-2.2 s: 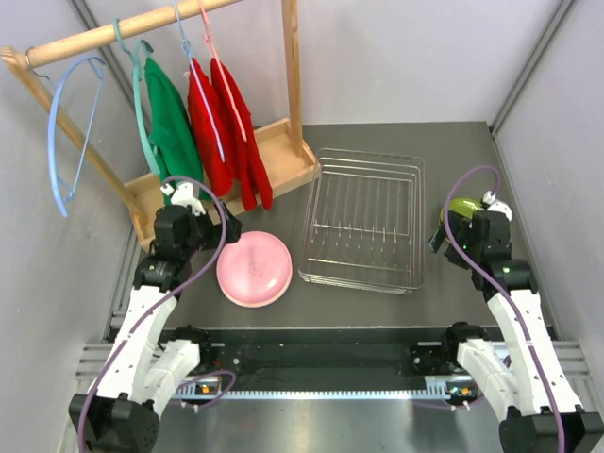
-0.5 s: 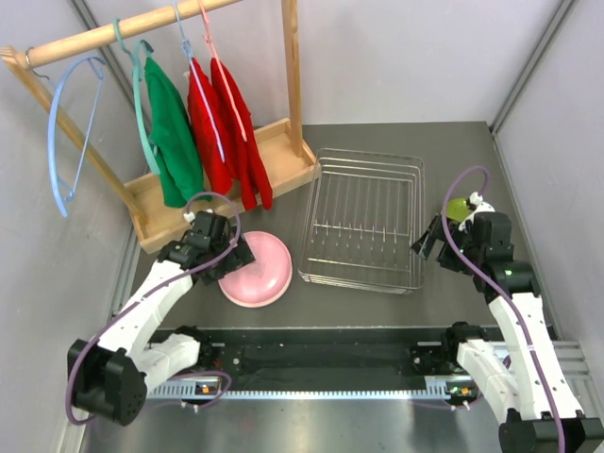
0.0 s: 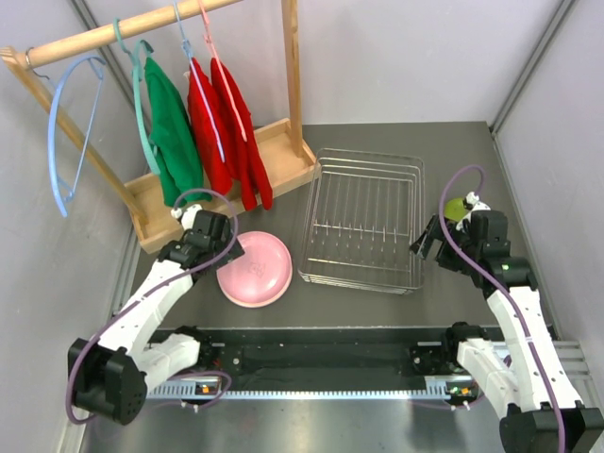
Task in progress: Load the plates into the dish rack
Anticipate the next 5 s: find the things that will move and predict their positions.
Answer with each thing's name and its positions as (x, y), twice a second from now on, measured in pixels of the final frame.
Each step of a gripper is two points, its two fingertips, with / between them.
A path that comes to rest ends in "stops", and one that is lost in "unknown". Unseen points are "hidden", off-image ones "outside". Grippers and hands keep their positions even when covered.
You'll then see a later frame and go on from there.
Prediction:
pink plate: (254, 268) (254, 268) (255, 262) (255, 257) (256, 253) (257, 254) stops
robot's left gripper: (205, 268)/(235, 252) (208, 267)/(235, 253) (214, 273)/(226, 267) (220, 270)/(221, 269) (219, 270)/(221, 269) (222, 271)/(223, 270) (221, 268)/(221, 268) (220, 265)/(220, 265) (223, 270)/(223, 270) (224, 268)/(225, 268) (225, 264)/(225, 264)

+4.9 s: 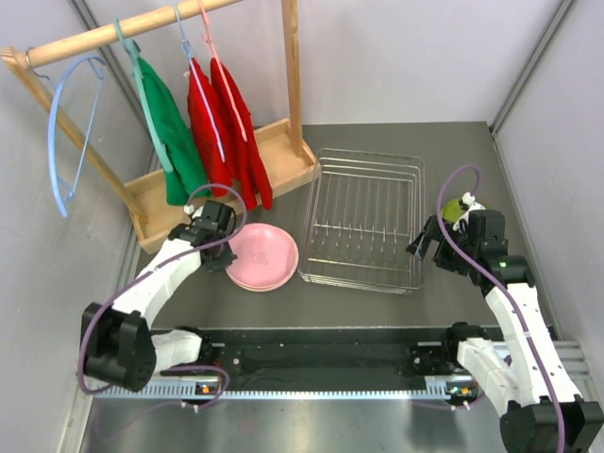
pink plate: (261, 255) (262, 247) (255, 248) (266, 247) (278, 246) (288, 246) (297, 247) (305, 248) (302, 249) (300, 249) (298, 241)
robot's left gripper: (225, 266)/(225, 266) (226, 261)/(226, 261) (218, 264)/(218, 264) (219, 263)/(219, 263) (237, 259)/(237, 259) (253, 258)/(253, 258) (265, 255)/(265, 255) (267, 252)/(267, 252) (268, 245)/(281, 241) (278, 244)/(281, 242) (277, 234)/(281, 233)
robot's right gripper: (408, 249)/(437, 259) (402, 249)/(429, 259) (395, 246)/(419, 256) (389, 247)/(411, 255) (364, 248)/(385, 251) (333, 246)/(352, 246) (333, 242)/(337, 242) (338, 246)/(339, 246) (333, 247)/(334, 248) (330, 247)/(331, 248) (336, 251)/(355, 254)

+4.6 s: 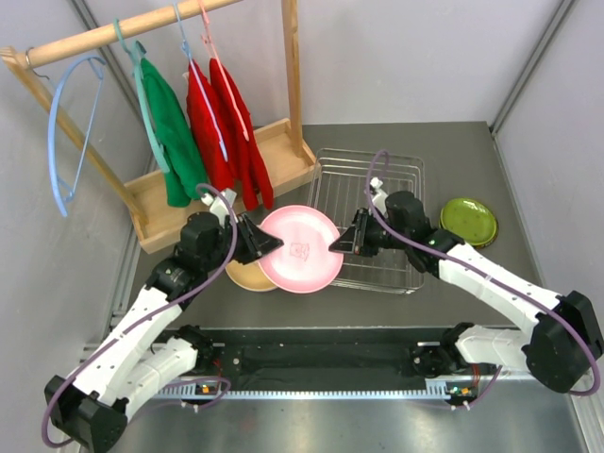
pink plate: (299, 249) (297, 238) (299, 224) (300, 207) (302, 205) (305, 208) (308, 205) stops
robot's left gripper: (278, 244)/(282, 242) (275, 232)/(280, 230) (278, 219)/(284, 218) (276, 191)/(282, 190) (277, 191)/(284, 192) (292, 196)/(298, 197) (294, 193)/(300, 194) (295, 192)/(301, 193) (293, 192)/(299, 193) (297, 195)/(303, 196) (296, 198)/(302, 199)
robot's right gripper: (330, 248)/(332, 248) (344, 250)/(368, 253) (375, 253)/(405, 260) (381, 256)/(411, 262) (383, 257)/(414, 263) (387, 253)/(418, 260) stops

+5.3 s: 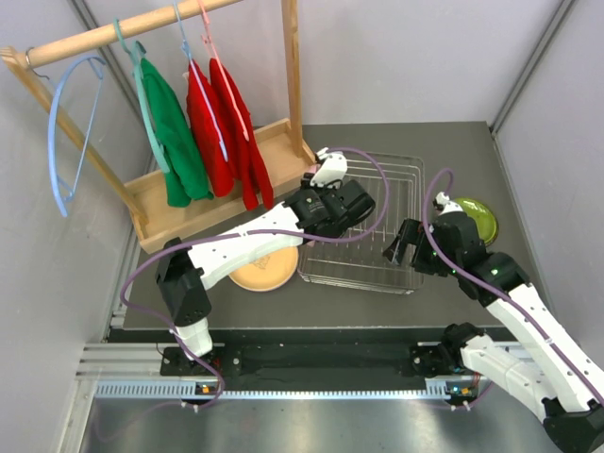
pink plate: (311, 205) (311, 206) (310, 216) (310, 226) (311, 227) (316, 229) (323, 231) (325, 232) (323, 232) (322, 230) (320, 228)
robot's left gripper: (297, 197)/(302, 198) (295, 198)/(300, 200) (295, 206)/(300, 208) (285, 211)/(311, 218) (269, 198)/(305, 201) (252, 206)/(290, 206) (272, 207)/(309, 210) (290, 210)/(325, 216) (295, 200)/(332, 203) (306, 213)/(335, 218) (312, 213)/(321, 215)
robot's right gripper: (386, 252)/(417, 259) (386, 252)/(417, 260) (386, 252)/(417, 260) (386, 254)/(416, 262) (383, 256)/(413, 264) (391, 246)/(421, 256) (387, 239)/(415, 245) (399, 236)/(429, 245) (401, 239)/(431, 250) stops

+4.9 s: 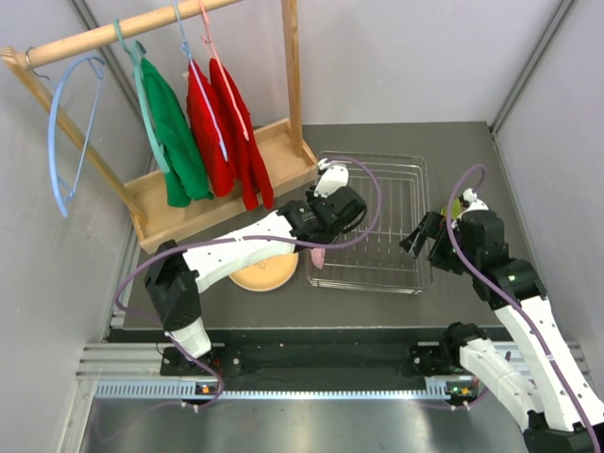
pink plate: (320, 228) (323, 225) (321, 216) (311, 203) (300, 205) (290, 215) (291, 220) (295, 221) (320, 224) (345, 232) (361, 228)
robot's left gripper: (313, 214)/(321, 215) (316, 207)/(322, 209) (311, 200)/(316, 201) (302, 186)/(308, 187) (278, 191)/(283, 191) (257, 200)/(262, 200) (259, 206)/(265, 206) (263, 207)/(269, 206) (294, 209)/(300, 209) (317, 212)/(321, 213) (327, 214)/(331, 214)
robot's right gripper: (403, 242)/(432, 254) (403, 244)/(432, 256) (404, 244)/(433, 256) (404, 244)/(434, 256) (407, 244)/(438, 257) (411, 224)/(441, 237) (399, 208)/(428, 219) (406, 193)/(436, 203) (389, 215)/(410, 224) (379, 225)/(395, 234) (379, 233)/(381, 233)

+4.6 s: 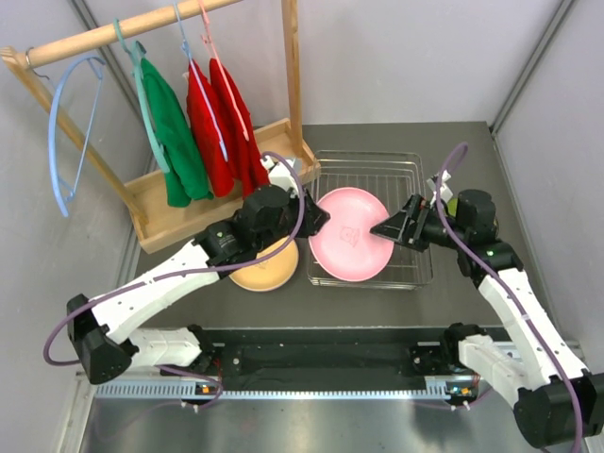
pink plate: (351, 234) (365, 225) (380, 217) (429, 207) (439, 209) (435, 214) (431, 219) (426, 209) (418, 207) (396, 221) (372, 234)
robot's left gripper: (323, 215)/(328, 215) (328, 213)/(332, 213) (302, 214)/(332, 213) (261, 215)/(295, 212) (255, 217)/(289, 213) (253, 218)/(287, 215) (252, 219)/(286, 216) (249, 218)/(284, 215) (248, 220)/(283, 217) (253, 221)/(287, 219) (293, 217)/(321, 216)
robot's right gripper: (372, 229)/(386, 236) (381, 233)/(382, 234) (414, 217)/(416, 217) (468, 206)/(471, 206) (470, 199)/(473, 199) (467, 204)/(470, 203) (455, 203)/(457, 202) (449, 194)/(451, 194) (444, 193)/(447, 193) (451, 214)/(454, 214) (406, 225)/(409, 225)

